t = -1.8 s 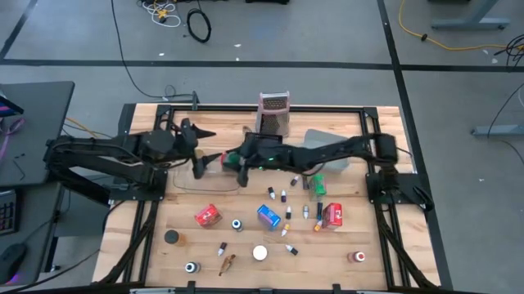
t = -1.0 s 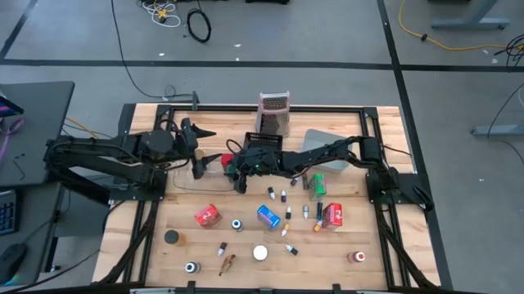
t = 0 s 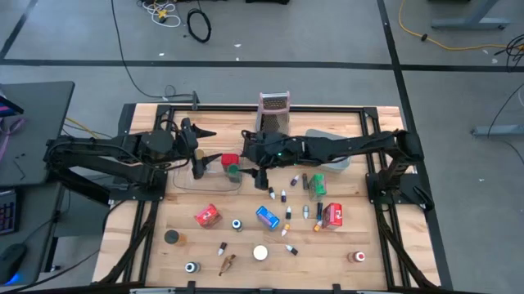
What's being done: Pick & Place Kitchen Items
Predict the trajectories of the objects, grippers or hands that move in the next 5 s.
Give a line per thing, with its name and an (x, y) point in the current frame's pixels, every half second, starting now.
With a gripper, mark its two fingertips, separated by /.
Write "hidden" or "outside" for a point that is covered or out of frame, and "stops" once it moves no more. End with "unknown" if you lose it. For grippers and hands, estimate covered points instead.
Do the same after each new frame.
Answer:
robot's left gripper: (217, 134)/(222, 154) (217, 134)/(222, 154) (217, 134)/(222, 154) (217, 134)/(222, 154) (218, 131)/(224, 151) (222, 146)/(225, 166) (227, 158)/(227, 178) (224, 161)/(226, 179) (226, 168)/(226, 186) stops
robot's right gripper: (240, 171)/(241, 156) (245, 175)/(246, 160) (247, 176)/(248, 161) (248, 178)/(248, 164) (255, 199)/(254, 184) (270, 187)/(271, 172) (274, 187)/(274, 171) (268, 189)/(269, 173) (273, 243)/(263, 228) (264, 257)/(254, 243) (262, 263)/(252, 248)

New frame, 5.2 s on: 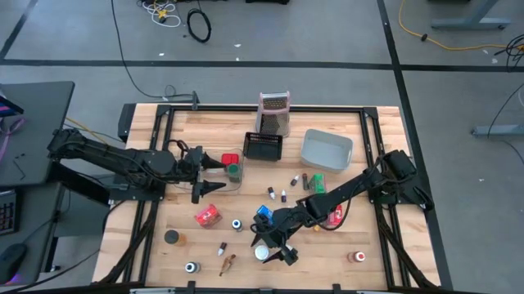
white-lidded spice jar: (262, 252) (262, 252) (259, 244) (251, 191) (237, 177) (222, 174) stops
blue carton: (268, 216) (280, 202) stops
robot's left gripper: (226, 166)/(226, 184) (226, 166)/(226, 184) (226, 166)/(226, 184) (226, 166)/(226, 184) (218, 145)/(219, 167) (213, 140)/(216, 161) (213, 142)/(216, 163) (213, 142)/(216, 163) (213, 146)/(216, 167) (215, 158)/(215, 180) (207, 196)/(199, 217)
robot's right gripper: (264, 264)/(252, 247) (264, 265)/(253, 250) (258, 257)/(252, 245) (246, 197)/(245, 182) (228, 166)/(228, 153) (213, 175)/(214, 164) (216, 176)/(218, 165) (217, 177)/(218, 163) (217, 173)/(217, 158) (229, 178)/(229, 164) (234, 182)/(233, 168)

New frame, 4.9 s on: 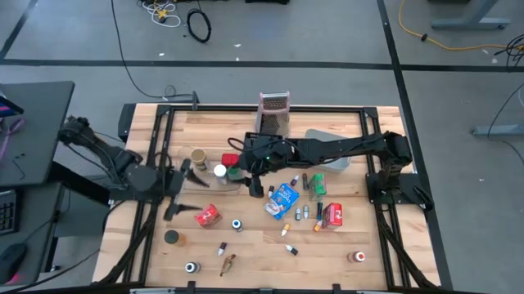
robot's left gripper: (209, 188)/(203, 210) (205, 192)/(200, 213) (212, 188)/(212, 208) (210, 206)/(208, 224) (171, 215)/(174, 227) (174, 217)/(177, 229) (177, 224)/(176, 237) (176, 222)/(176, 238) (169, 225)/(170, 241) (163, 225)/(164, 237) (164, 207)/(168, 219)

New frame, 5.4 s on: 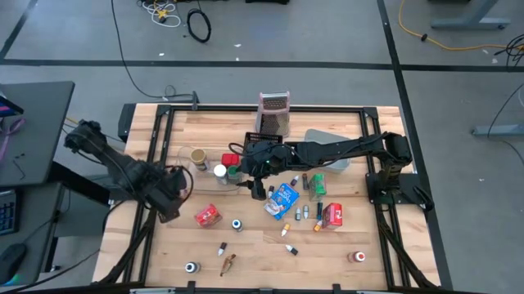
black-lidded orange spice jar: (178, 194) hidden hidden (200, 162) hidden hidden (199, 155) stops
tan-lidded spice jar: (200, 159) (200, 159) (206, 156) (211, 156) stops
robot's left gripper: (172, 189)/(176, 201) (184, 162)/(188, 174) (177, 164)/(180, 176) (186, 161)/(189, 172) (189, 155)/(190, 167) (188, 140)/(188, 155) (196, 132)/(201, 147) (209, 133)/(213, 149) (217, 137)/(220, 154) stops
robot's right gripper: (237, 185)/(236, 171) (238, 185)/(238, 172) (247, 187)/(246, 173) (253, 190)/(252, 175) (256, 195)/(255, 180) (256, 195)/(256, 180) (267, 194)/(266, 179) (278, 183)/(280, 169) (273, 170)/(276, 156) (271, 166)/(274, 152) (267, 150)/(274, 136)

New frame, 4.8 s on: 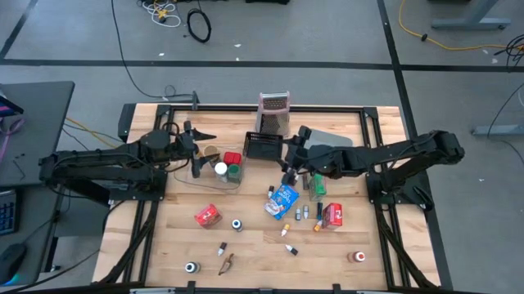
green carton: (318, 187) (318, 187) (318, 187) (318, 187) (318, 187) (318, 187) (316, 186) (315, 169) (322, 147) (316, 145) (308, 141)
grey plastic bin: (327, 150) (327, 150) (327, 150) (327, 150) (327, 150) (327, 150) (327, 150) (327, 150) (327, 150) (324, 149) (314, 145)
robot's right gripper: (270, 154)/(275, 140) (270, 155)/(277, 141) (292, 158)/(302, 144) (315, 172)/(328, 164) (314, 186)/(328, 178) (313, 180)/(324, 173) (316, 178)/(321, 174) (313, 161)/(318, 157) (324, 132)/(330, 129) (320, 137)/(326, 135) (305, 130)/(314, 126)

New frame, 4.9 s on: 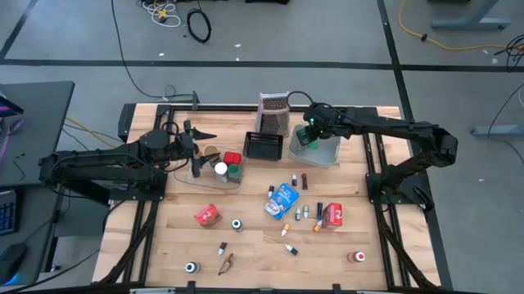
robot's right gripper: (308, 133)/(316, 129) (296, 128)/(305, 123) (278, 150)/(281, 143) (284, 177)/(286, 168) (277, 184)/(276, 167) (268, 186)/(266, 168) (279, 191)/(277, 174) (283, 204)/(277, 188) (283, 207)/(277, 188) (283, 209)/(277, 188) (287, 207)/(283, 186)

